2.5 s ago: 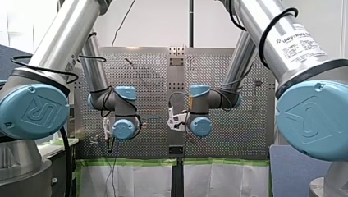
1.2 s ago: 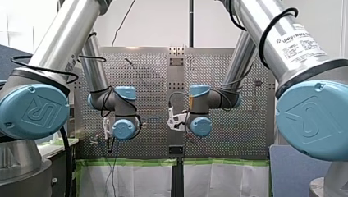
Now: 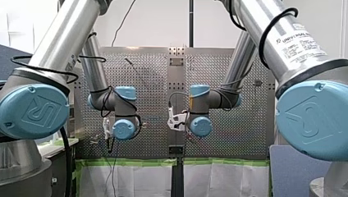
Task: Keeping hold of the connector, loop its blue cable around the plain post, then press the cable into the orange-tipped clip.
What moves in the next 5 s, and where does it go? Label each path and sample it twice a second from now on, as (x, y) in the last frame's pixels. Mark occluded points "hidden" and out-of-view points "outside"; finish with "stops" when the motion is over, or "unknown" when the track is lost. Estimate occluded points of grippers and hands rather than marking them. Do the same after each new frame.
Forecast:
blue cable with connector: (119, 146) (119, 146) (119, 146) (119, 146) (116, 149) (116, 150) (116, 151) (115, 151) (115, 148) (115, 145) (115, 134)
robot's left gripper: (137, 120) (137, 120) (137, 120) (137, 120) (135, 129) (134, 130) (134, 130) (134, 128) (134, 117) (131, 100) (128, 80)
robot's right gripper: (187, 116) (187, 116) (187, 116) (187, 116) (187, 116) (186, 116) (182, 135) (182, 133) (176, 115) (180, 92) (183, 68)

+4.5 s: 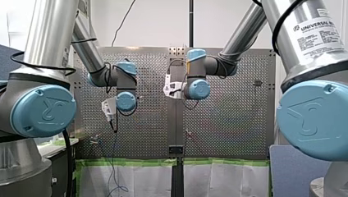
blue cable with connector: (115, 145) (115, 134) (115, 124) (112, 118) (108, 116) (105, 114) (105, 114) (106, 116) (107, 118) (107, 115) (108, 111)
robot's left gripper: (131, 100) (128, 80) (123, 56) (123, 53) (118, 49) (112, 52) (113, 64) (117, 71) (117, 72) (118, 76) (118, 77)
robot's right gripper: (180, 92) (183, 68) (184, 59) (182, 56) (182, 48) (181, 52) (181, 57) (179, 67) (174, 85) (174, 103) (171, 119)

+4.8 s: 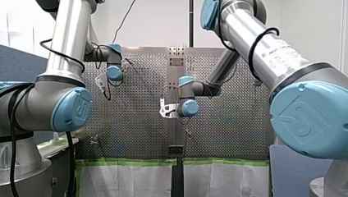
blue cable with connector: (107, 112) (110, 109) (115, 108) (120, 108) (125, 107) (129, 109) (134, 112) (134, 113) (133, 113) (131, 114) (130, 114)
robot's right gripper: (173, 112) (173, 128) (178, 143) (189, 156) (199, 172) (216, 195) outside outside (208, 195) (205, 179) (203, 160)

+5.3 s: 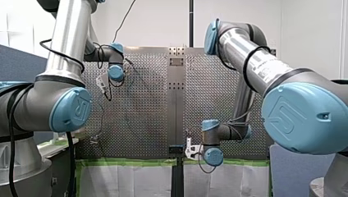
blue cable with connector: (129, 113) (129, 111) (130, 110) (130, 108) (130, 107) (130, 106) (130, 105) (130, 104) stops
robot's left gripper: (119, 78) (118, 78) (117, 79) (114, 82) (111, 88) (111, 96) (106, 103) (108, 105) (103, 102) (97, 104) (89, 102)
robot's right gripper: (204, 149) (207, 131) (210, 136) (211, 145) stops

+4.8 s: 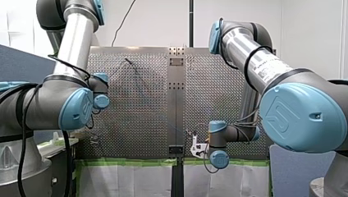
robot's left gripper: (92, 103) (84, 105) (82, 106) (85, 109) (85, 114) (84, 120) (82, 130) (84, 132) (89, 137) (92, 134) (90, 130)

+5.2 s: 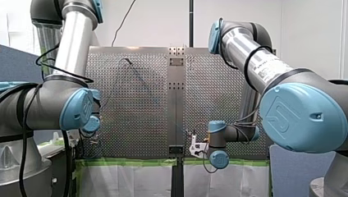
blue cable with connector: (127, 103) (127, 103) (127, 103) (128, 103) (131, 105) (132, 106) (133, 106) (134, 105) (135, 103) stops
robot's left gripper: (89, 123) (82, 117) (79, 106) (89, 97) (103, 107) (111, 113) (117, 102) (123, 85) (118, 62) (110, 43) (109, 36)

